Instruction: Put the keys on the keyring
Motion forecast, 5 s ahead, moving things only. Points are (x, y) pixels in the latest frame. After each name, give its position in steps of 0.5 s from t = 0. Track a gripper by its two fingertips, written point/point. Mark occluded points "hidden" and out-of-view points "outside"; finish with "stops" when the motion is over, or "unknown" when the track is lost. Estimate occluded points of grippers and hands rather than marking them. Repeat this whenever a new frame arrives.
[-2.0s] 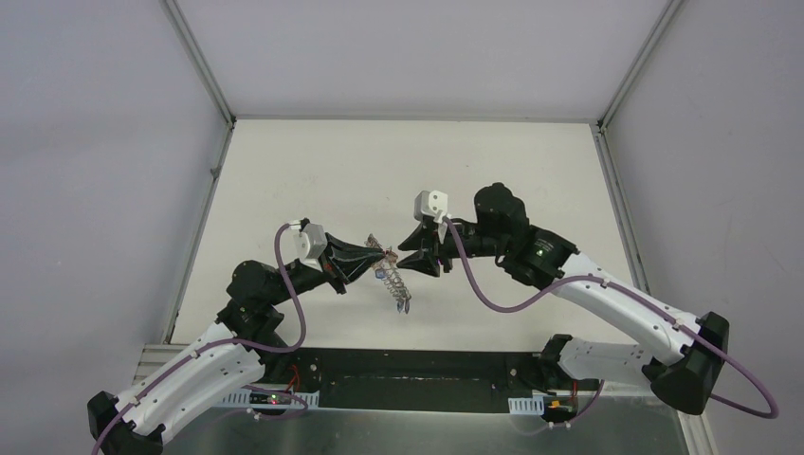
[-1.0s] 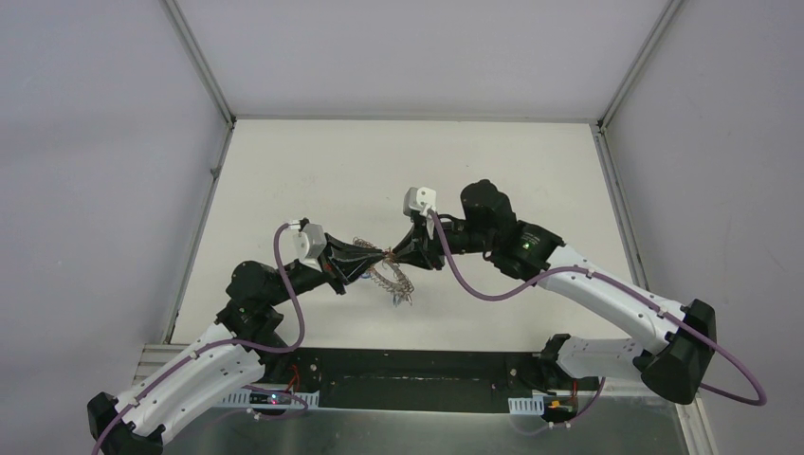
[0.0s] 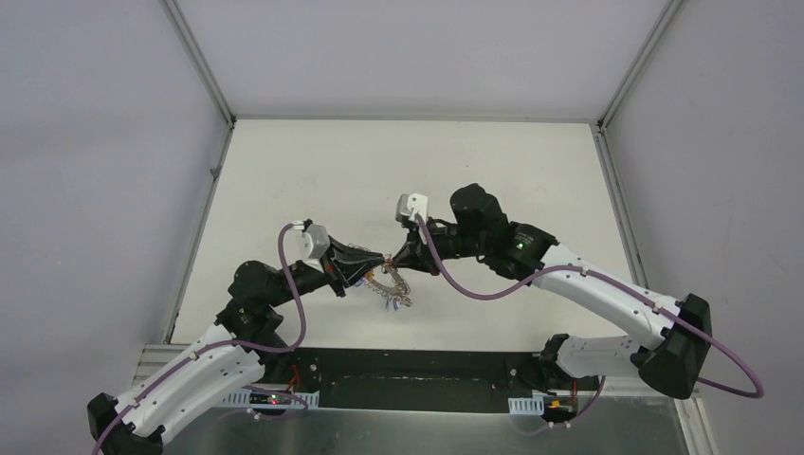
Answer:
metal keyring disc with tagged keys: (381, 274) (383, 276) (387, 278) (394, 285) (385, 278) (395, 288) stops
key with red tag: (391, 263) (393, 265) (394, 266) (392, 269) (399, 270) (440, 283) (436, 271) stops
robot's left gripper: (382, 255)/(382, 255) (383, 257)/(383, 257) (383, 257)/(383, 257) (384, 255)/(384, 255) (384, 252)/(384, 252) (380, 249)/(380, 250) (362, 259)/(382, 260) (371, 288)/(393, 280) (388, 288)/(409, 281) (378, 275)/(405, 269) (357, 283)/(383, 275)
robot's right gripper: (393, 263)/(393, 263) (395, 263)/(395, 263) (396, 262)/(396, 262) (393, 264)/(393, 264) (396, 270)/(399, 256) (401, 262)/(407, 244) (426, 253)/(450, 242) (431, 271)/(450, 268) (437, 266)/(452, 267) (428, 258)/(443, 255) (397, 266)/(409, 265)

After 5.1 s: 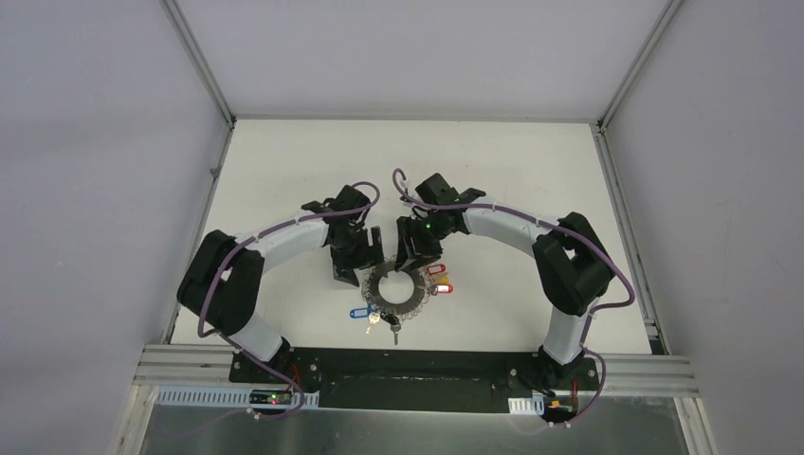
metal keyring disc with tagged keys: (396, 287) (394, 285) (385, 275) (390, 275) (396, 275) (402, 287) (402, 287) (402, 287) (402, 287) (408, 278) (423, 255)
key with red tag: (435, 270) (432, 267) (403, 246) (411, 251) (421, 256) (432, 255) (433, 261) (435, 261) (435, 261) (431, 253) (424, 235)
robot's left gripper: (361, 284)/(386, 276) (362, 271)/(386, 274) (365, 277)/(366, 277) (366, 238)/(369, 238) (373, 250)/(376, 251) (368, 264)/(381, 268) (363, 285)/(377, 287) (368, 283)/(379, 282) (367, 284)/(378, 283) (352, 279)/(375, 276) (343, 265)/(371, 263)
robot's right gripper: (397, 268)/(409, 268) (422, 250)/(434, 253) (459, 241)/(473, 246) (461, 246)/(474, 251) (453, 246)/(468, 252) (444, 254)/(463, 262) (433, 268)/(453, 273) (425, 260)/(439, 258) (429, 257)/(429, 257) (426, 243)/(426, 243) (420, 220)/(420, 220)

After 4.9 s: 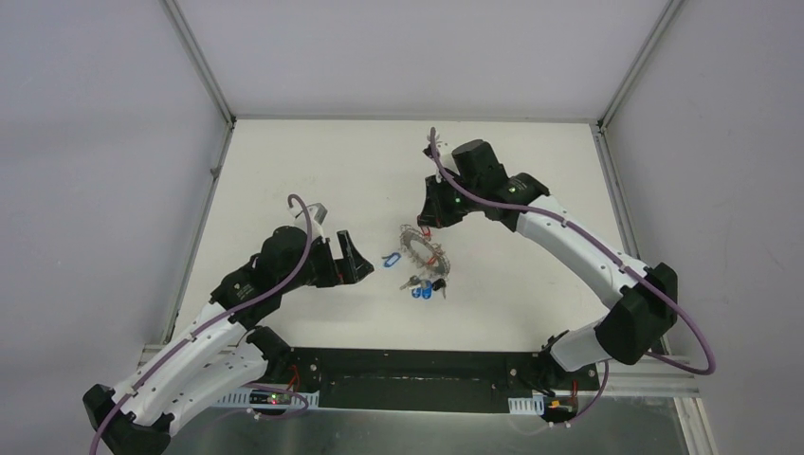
metal keyring disc with tagged keys: (425, 253) (417, 261) (425, 267) (432, 269) (426, 268) (402, 266) (395, 265) stops
key with red tag: (426, 234) (417, 240) (450, 263) (472, 275) (466, 272) (442, 258) (437, 257) (431, 255) stops
robot's left gripper: (342, 270)/(371, 266) (349, 259)/(376, 258) (350, 261)/(377, 260) (354, 271)/(381, 267) (357, 278)/(384, 273) (356, 278)/(382, 273) (354, 283)/(380, 277) (354, 285)/(380, 278) (353, 287)/(380, 279) (354, 292)/(380, 283) (344, 288)/(371, 273)
robot's right gripper: (420, 221)/(420, 221) (418, 221)/(418, 221) (389, 245)/(402, 242) (432, 250)/(449, 252) (448, 268)/(463, 270) (412, 245)/(425, 245) (430, 268)/(440, 268) (421, 264)/(421, 264) (433, 235)/(433, 235) (418, 254)/(428, 255) (416, 261)/(427, 263)

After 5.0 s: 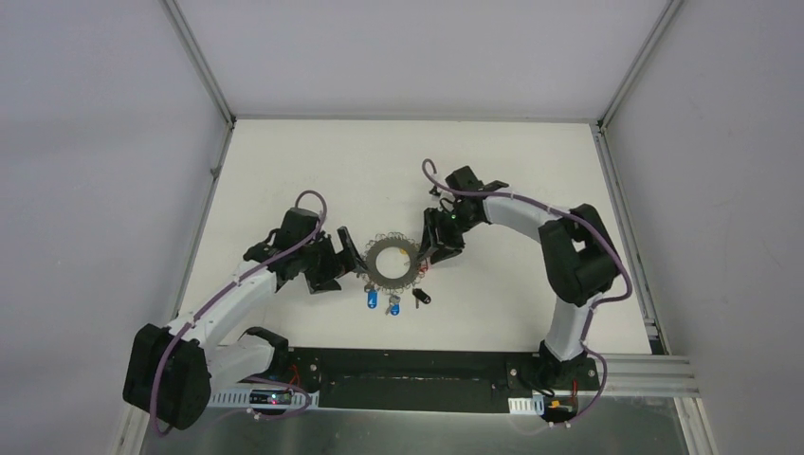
robot's left gripper: (342, 286)/(368, 269) (302, 257)/(331, 242) (270, 257)/(294, 234) (266, 245)/(303, 239) (281, 240)/(316, 240) (283, 223)/(316, 223) stops
robot's right gripper: (419, 258)/(430, 261) (470, 235)/(494, 239) (483, 226)/(514, 230) (504, 229)/(539, 232) (516, 235)/(552, 238) (516, 237)/(551, 240) (520, 221)/(554, 225) stops

